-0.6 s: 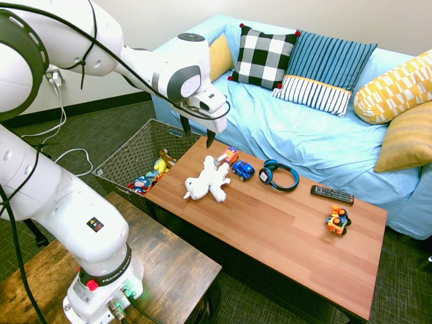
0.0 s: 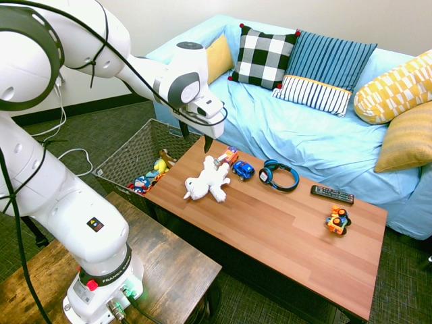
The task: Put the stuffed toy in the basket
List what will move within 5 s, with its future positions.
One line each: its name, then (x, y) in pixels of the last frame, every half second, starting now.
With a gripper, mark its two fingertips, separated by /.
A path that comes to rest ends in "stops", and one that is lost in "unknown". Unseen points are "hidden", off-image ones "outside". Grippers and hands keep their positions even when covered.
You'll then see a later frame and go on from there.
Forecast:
white stuffed animal: (208, 180) (208, 180) (208, 180) (208, 180) (208, 180) (208, 181) (199, 167) (168, 140) (153, 139) (140, 146) (140, 152)
gripper: (207, 152)/(190, 142) (203, 167)/(190, 155) (204, 182)/(191, 170) (211, 187)/(199, 176) (211, 188)/(199, 177) (209, 188)/(200, 181) (198, 169)/(194, 167) (163, 139)/(160, 138) (150, 139)/(147, 138) (140, 145)/(137, 145) (139, 152)/(136, 152)

